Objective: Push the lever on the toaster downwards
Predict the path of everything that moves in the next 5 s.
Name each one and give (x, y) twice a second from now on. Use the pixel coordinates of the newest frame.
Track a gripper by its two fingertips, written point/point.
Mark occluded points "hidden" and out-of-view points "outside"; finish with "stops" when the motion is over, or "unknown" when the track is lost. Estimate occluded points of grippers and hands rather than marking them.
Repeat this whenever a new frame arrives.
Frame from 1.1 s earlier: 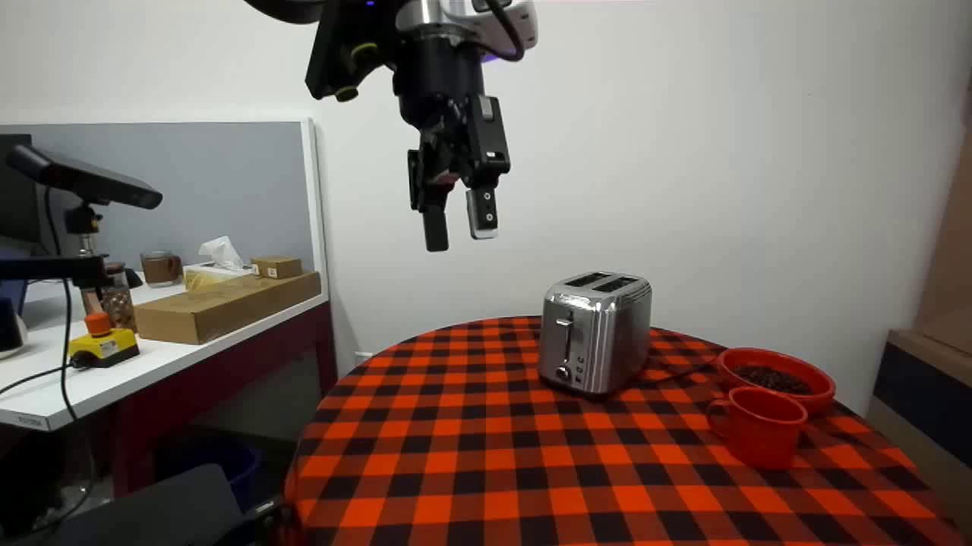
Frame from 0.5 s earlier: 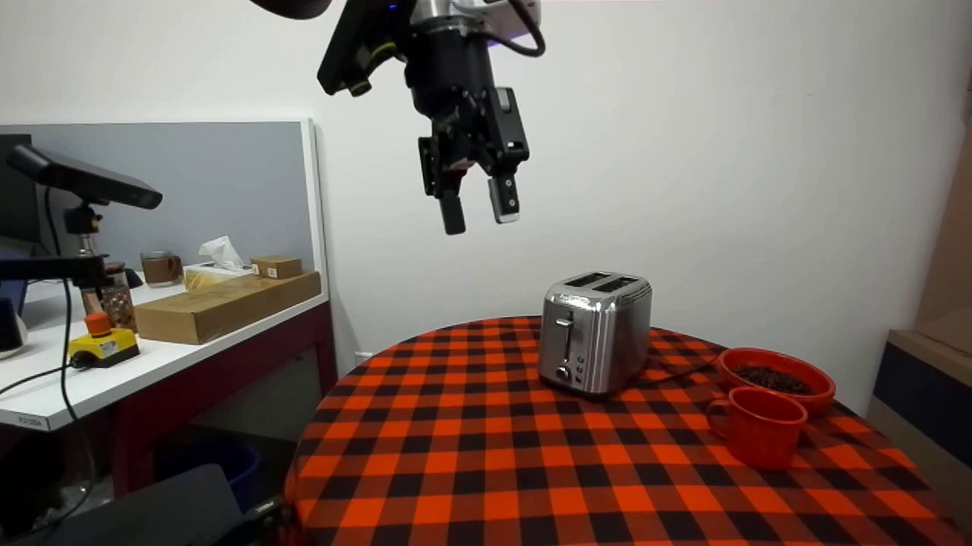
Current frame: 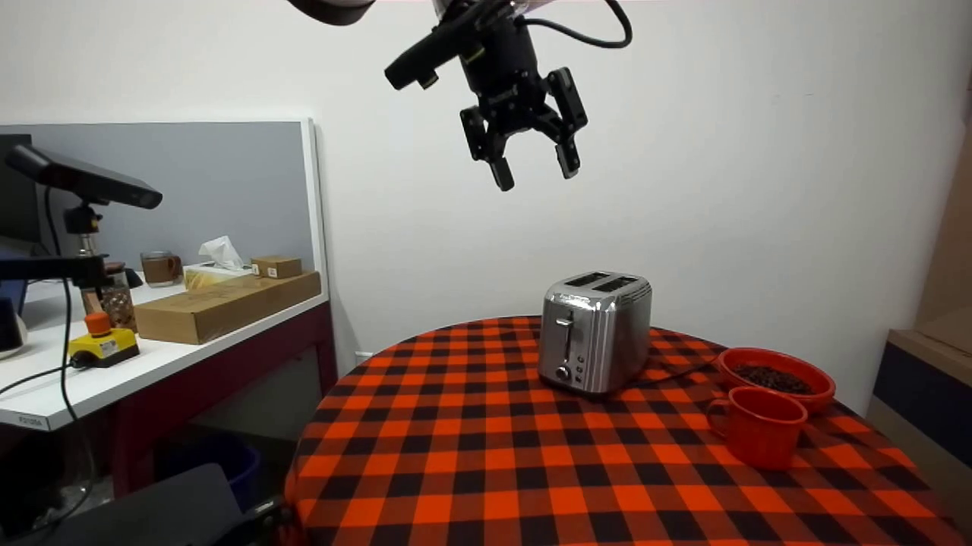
toaster lever: (563, 322) (563, 322) (563, 322) (563, 325) (562, 329) (562, 333) (562, 346) (560, 357) stops
black robot gripper: (507, 188)/(568, 176) (530, 234)/(555, 231) (556, 274)/(564, 272) (559, 294)/(565, 293) (560, 312)/(566, 310) (560, 329)/(566, 328) (559, 343)/(565, 341) (557, 354)/(563, 352) (555, 355)/(563, 354) (550, 348)/(573, 347) (545, 341)/(583, 340)

